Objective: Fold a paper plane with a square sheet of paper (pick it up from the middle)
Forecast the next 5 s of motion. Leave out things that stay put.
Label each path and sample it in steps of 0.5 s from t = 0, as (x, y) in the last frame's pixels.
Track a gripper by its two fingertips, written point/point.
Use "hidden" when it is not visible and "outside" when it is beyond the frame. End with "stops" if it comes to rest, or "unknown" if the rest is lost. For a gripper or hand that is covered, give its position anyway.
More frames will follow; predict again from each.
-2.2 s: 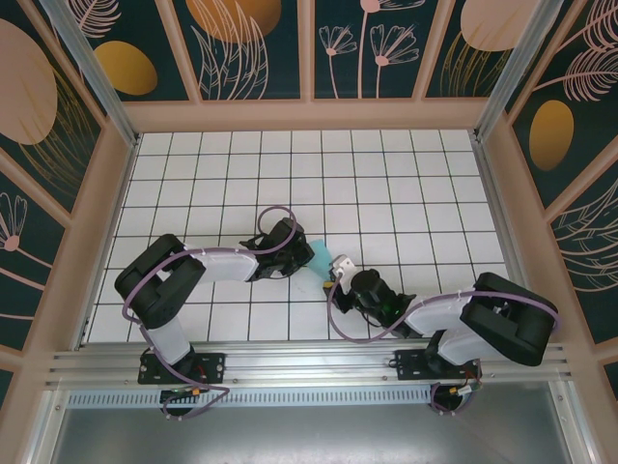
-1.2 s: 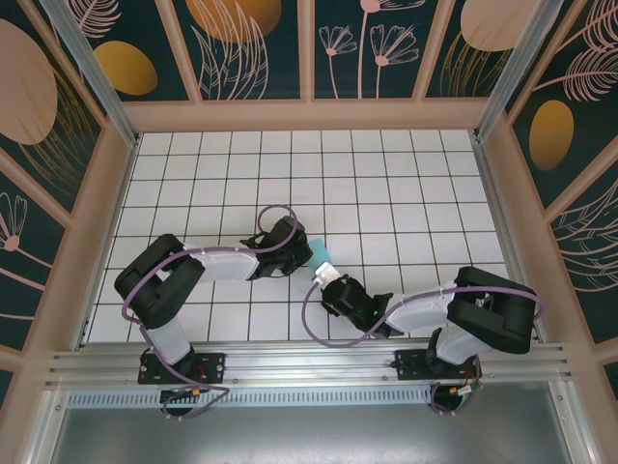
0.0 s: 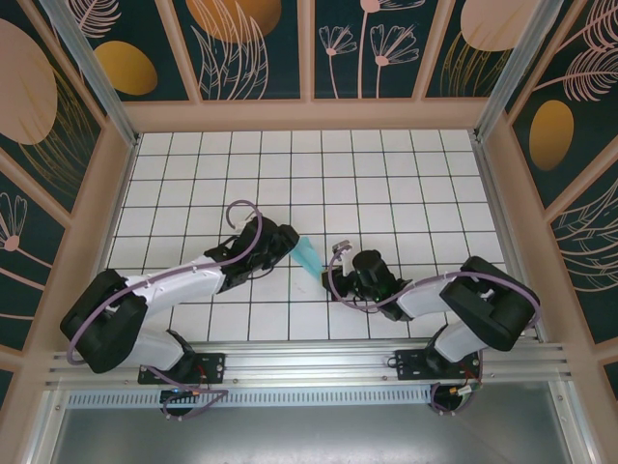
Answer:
robot's left gripper: (281, 248)/(293, 235) (288, 249)/(299, 238) (290, 253)/(307, 238) (294, 255)/(309, 241) (297, 254)/(305, 246) (300, 251)/(301, 250) (300, 250)/(300, 250) (292, 249)/(301, 242) (268, 242)/(281, 229) (287, 246)/(295, 238) (300, 251)/(308, 244)

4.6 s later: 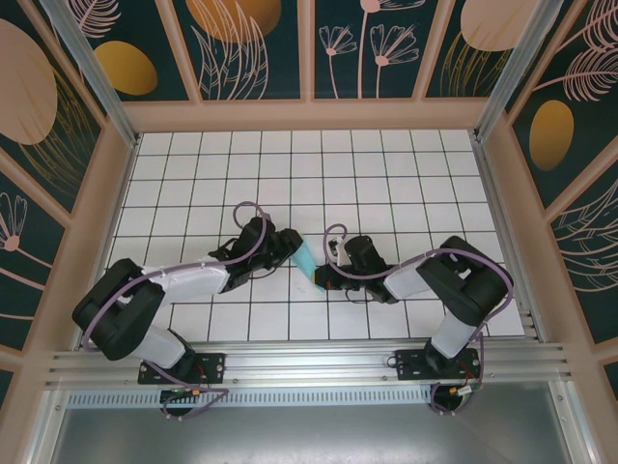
robot's left gripper: (291, 247)/(300, 239) (300, 252)/(308, 244) (299, 256)/(308, 249) (301, 254)/(311, 246) (301, 247)/(312, 238) (306, 248)/(317, 239) (303, 254)/(313, 245) (298, 252)/(309, 242) (306, 243)/(316, 233) (303, 247)/(314, 237) (297, 254)/(307, 244)

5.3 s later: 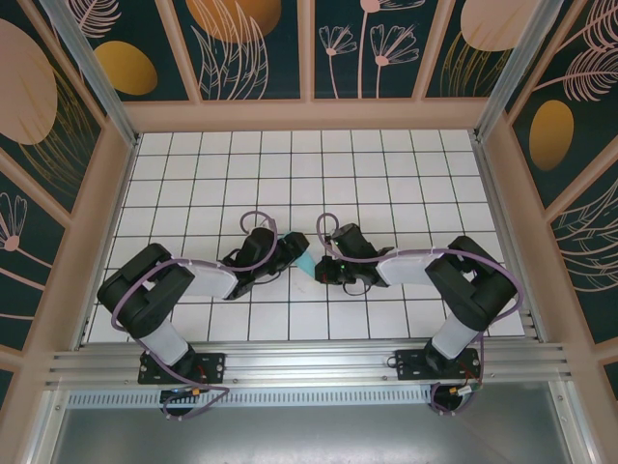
robot's left gripper: (295, 251)/(307, 241) (308, 241)/(318, 231) (306, 248)/(317, 238) (304, 235)/(315, 227) (303, 251)/(314, 243) (305, 251)/(315, 243) (307, 251)/(317, 243) stops
robot's right gripper: (316, 275)/(317, 275) (316, 275)/(317, 275) (316, 275)/(317, 275) (316, 275)/(317, 275) (316, 275)/(316, 275) (319, 273)/(321, 273) (323, 279)/(324, 279) (328, 283)/(330, 284) (329, 284)/(332, 284) (323, 264)/(325, 265) (322, 281)/(322, 281)

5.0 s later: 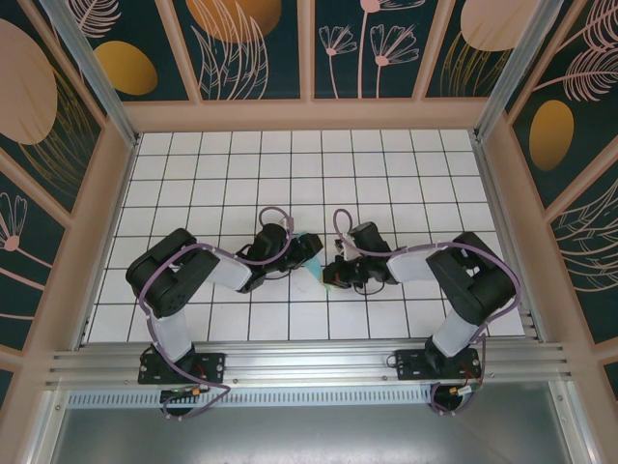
folded turquoise paper: (310, 258) (310, 258) (310, 258) (310, 255) (305, 248) stops
robot's left gripper: (311, 252)/(322, 244) (311, 252)/(322, 244) (312, 251)/(322, 244) (311, 249)/(323, 244) (307, 236)/(318, 231) (306, 237)/(316, 231) (305, 240)/(314, 232) (303, 237)/(314, 230) (299, 233)/(311, 228) (293, 226)/(305, 222) (281, 218)/(295, 213)
robot's right gripper: (322, 281)/(322, 281) (320, 278)/(321, 278) (314, 274)/(315, 274) (317, 275)/(317, 275) (321, 275)/(322, 275) (316, 253)/(316, 254) (309, 267)/(310, 267) (314, 270)/(314, 271) stops

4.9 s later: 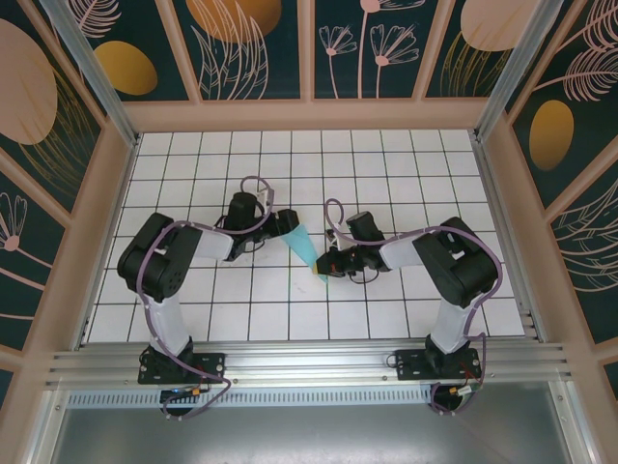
robot's left gripper: (285, 222)/(298, 218) (298, 215)/(305, 213) (301, 245)/(304, 244) (299, 244)/(303, 243) (282, 233)/(288, 231) (273, 223)/(279, 220) (306, 228)/(309, 227) (304, 244)/(308, 242) stops
robot's right gripper: (316, 271)/(317, 272) (316, 271)/(317, 272) (316, 272)/(317, 272) (316, 272)/(317, 272) (316, 272)/(317, 272) (316, 272)/(317, 272) (316, 271)/(317, 271) (320, 272)/(321, 272) (308, 264)/(309, 264) (318, 274)/(318, 274) (328, 285)/(328, 285)

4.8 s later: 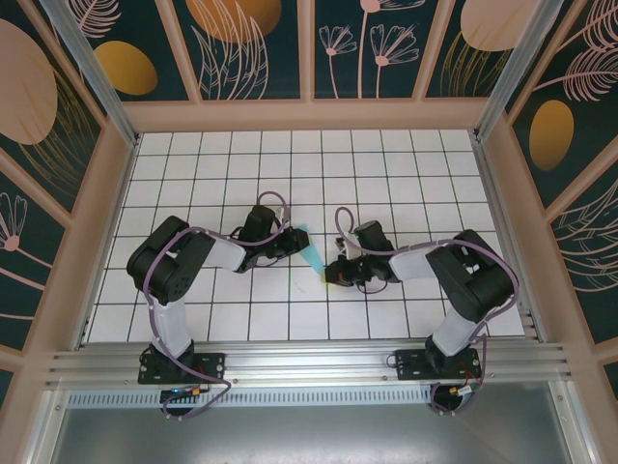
folded turquoise paper: (307, 250) (311, 253) (316, 260) (317, 264) (317, 268) (317, 272) (318, 271) (319, 271) (320, 271) (321, 271) (324, 261)
robot's left gripper: (305, 243)/(309, 240) (310, 245)/(315, 243) (303, 227)/(317, 224) (305, 248)/(326, 241) (299, 258)/(311, 255) (297, 261)/(298, 260) (299, 261)/(300, 260) stops
robot's right gripper: (324, 280)/(324, 280) (337, 268)/(338, 268) (353, 257)/(357, 259) (351, 255)/(357, 257) (351, 258)/(356, 261) (335, 264)/(341, 266) (325, 257)/(332, 258) (320, 268)/(327, 269) (319, 270)/(327, 270) (319, 275)/(327, 275) (322, 277)/(324, 277)

